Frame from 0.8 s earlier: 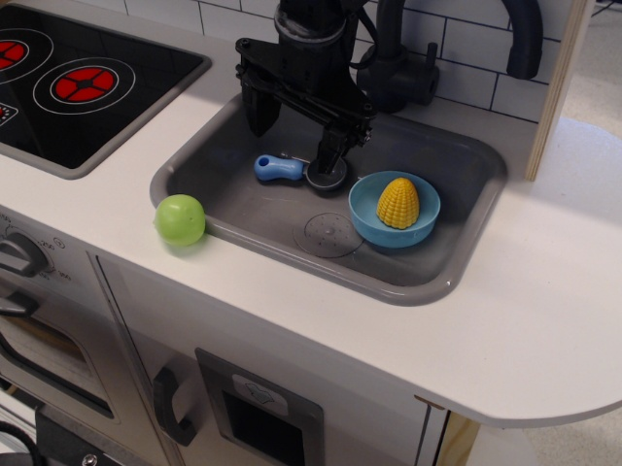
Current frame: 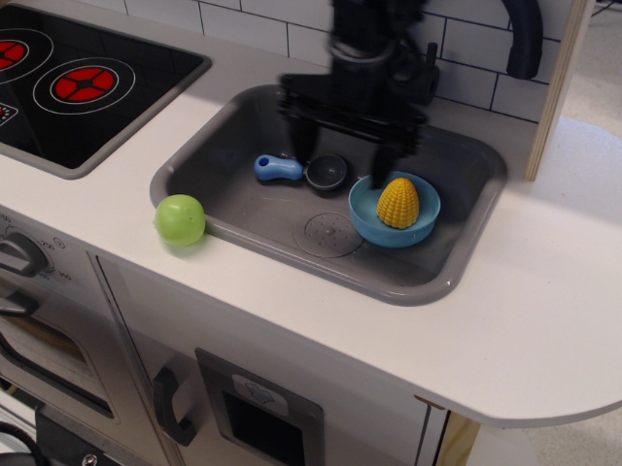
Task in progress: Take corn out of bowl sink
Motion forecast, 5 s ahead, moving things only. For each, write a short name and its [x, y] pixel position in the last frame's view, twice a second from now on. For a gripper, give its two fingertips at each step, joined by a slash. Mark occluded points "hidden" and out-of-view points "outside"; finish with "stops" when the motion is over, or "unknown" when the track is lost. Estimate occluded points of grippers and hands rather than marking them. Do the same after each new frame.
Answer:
yellow toy corn: [398, 203] [398, 203] [398, 203] [398, 203] [397, 202] [395, 203] [396, 208] [397, 164] [313, 151] [269, 160] [250, 183]
black robot gripper: [303, 163]/[378, 188] [357, 183]/[432, 188] [370, 196]/[442, 194] [371, 205]/[440, 200] [368, 210]/[434, 206] [367, 218]/[425, 216] [373, 223]/[423, 221] [372, 181]/[425, 177] [286, 167]/[340, 167] [241, 174]/[294, 178] [224, 195]/[273, 202]

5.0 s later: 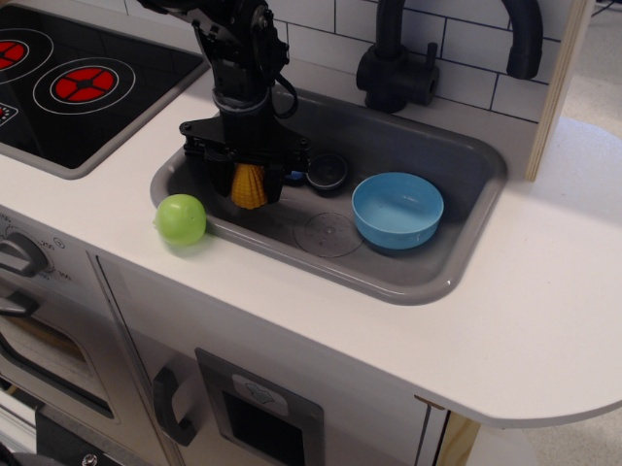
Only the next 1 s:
yellow toy corn: [250, 183] [253, 190] [255, 197]
black robot gripper: [224, 195]/[273, 202] [224, 183]/[284, 188] [225, 172]/[295, 174]

